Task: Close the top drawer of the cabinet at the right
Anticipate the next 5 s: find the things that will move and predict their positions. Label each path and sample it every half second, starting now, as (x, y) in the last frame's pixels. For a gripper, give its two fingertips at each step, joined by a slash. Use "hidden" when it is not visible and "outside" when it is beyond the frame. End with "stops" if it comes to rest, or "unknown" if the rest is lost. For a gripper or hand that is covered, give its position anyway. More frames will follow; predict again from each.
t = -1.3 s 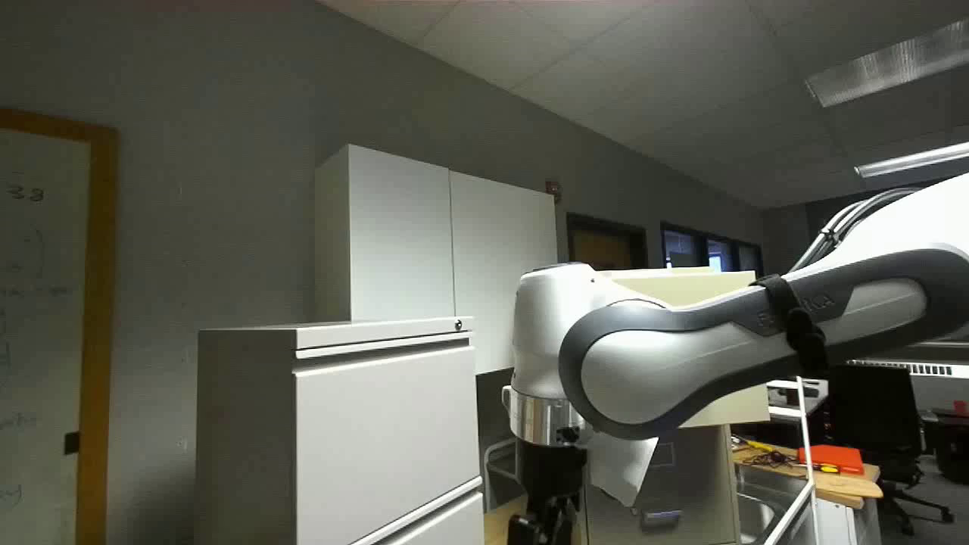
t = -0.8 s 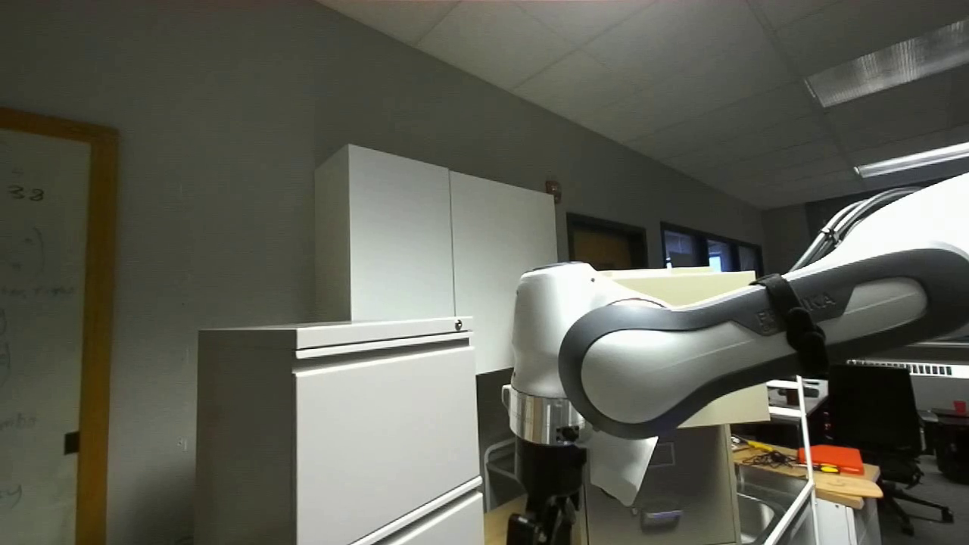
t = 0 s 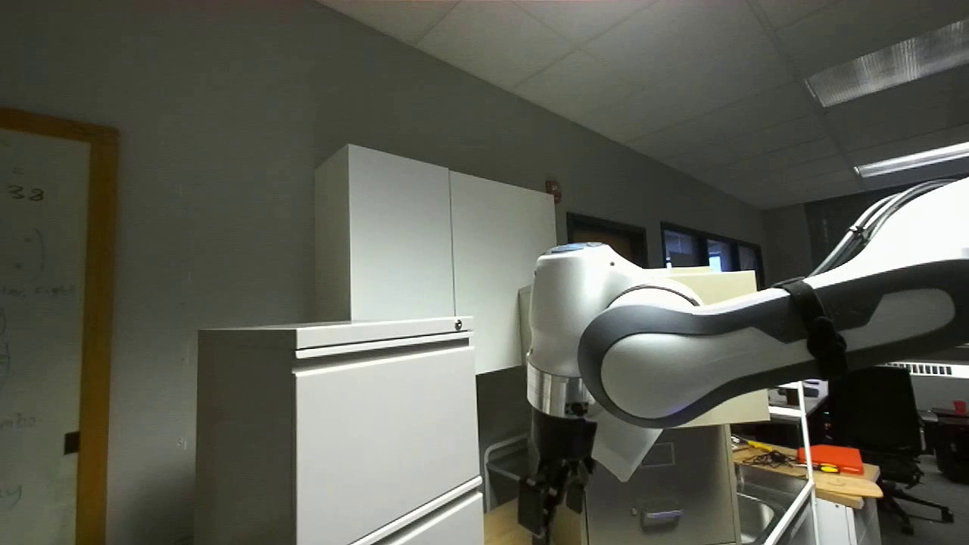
gripper: (576, 506)/(545, 541) (603, 470)/(591, 477) (634, 440)/(633, 441) (644, 398)/(643, 398) (634, 372)/(633, 372) (610, 370)/(609, 370) (607, 369)/(606, 369) (564, 381)/(563, 381) (548, 385)/(547, 385) (532, 398)/(532, 399) (534, 392)/(533, 392)

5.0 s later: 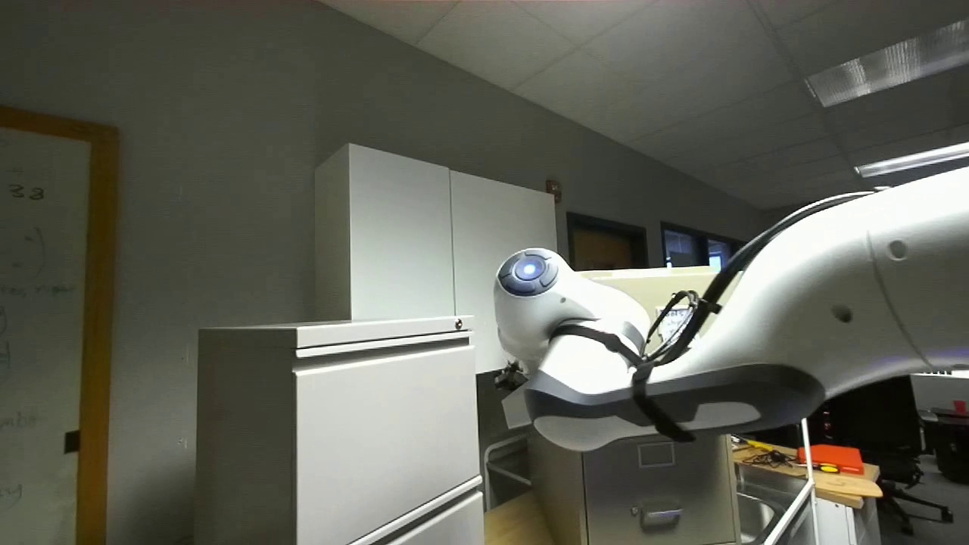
beige filing cabinet drawer: (672, 351) (672, 351) (672, 351) (672, 351) (672, 351) (669, 351) (664, 349) (660, 349) (656, 348) stops
gripper: (534, 392)/(533, 392) (620, 391)/(620, 391) (681, 382)/(681, 382) (660, 379)/(660, 379) (623, 377)/(623, 377) (620, 376)/(620, 376) (604, 377)/(604, 377) (600, 375)/(599, 375) (596, 373)/(595, 373) stops

